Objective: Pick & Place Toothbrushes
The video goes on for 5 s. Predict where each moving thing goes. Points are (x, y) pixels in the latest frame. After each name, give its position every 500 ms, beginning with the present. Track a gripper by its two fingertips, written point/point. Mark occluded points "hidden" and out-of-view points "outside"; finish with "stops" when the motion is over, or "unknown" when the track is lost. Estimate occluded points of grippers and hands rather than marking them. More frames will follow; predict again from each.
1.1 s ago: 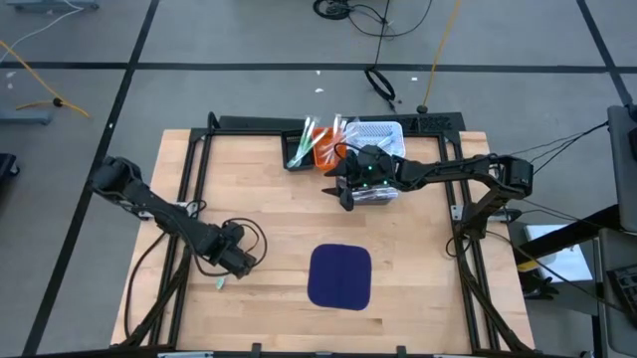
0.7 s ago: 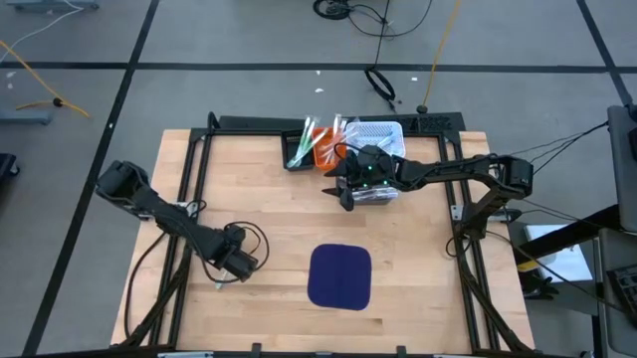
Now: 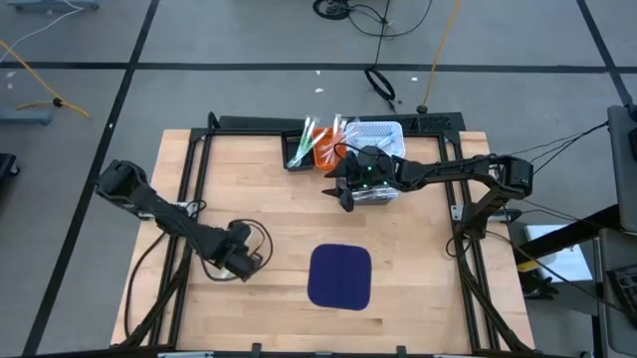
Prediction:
green wrapped toothbrush: (243, 255) (270, 219) (295, 202) (309, 197) (310, 194) (314, 158) (305, 140) (303, 146) stops
robot's left gripper: (236, 251)/(236, 251) (274, 214)/(274, 215) (299, 199)/(299, 200) (311, 199)/(311, 199) (308, 195)/(310, 199) (287, 195)/(289, 200) (285, 194)/(288, 199) (285, 194)/(288, 199) (285, 194)/(288, 199) (283, 194)/(286, 199) (261, 193)/(264, 197)
robot's right gripper: (322, 191)/(324, 177) (314, 204)/(314, 188) (310, 200)/(309, 186) (309, 194)/(309, 186) (309, 187)/(309, 185) (316, 150)/(317, 149) (304, 128)/(305, 127) (300, 135)/(301, 134) (300, 133)/(304, 126) (303, 127)/(309, 119) (307, 170)/(309, 158)

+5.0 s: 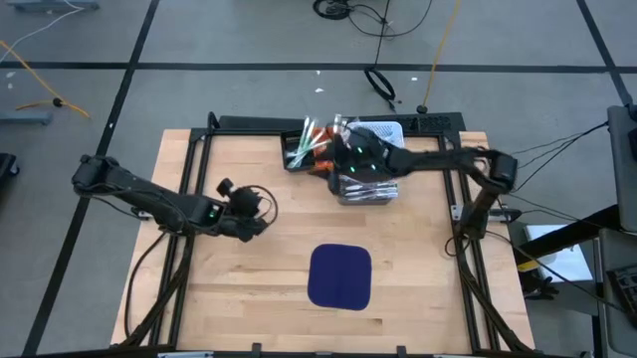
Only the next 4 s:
robot's right gripper: (307, 170)/(309, 158) (357, 189)/(360, 179) (385, 198)/(388, 189) (385, 202)/(388, 195) (387, 200)/(389, 193) (398, 194)/(400, 185) (403, 192)/(404, 182) stops

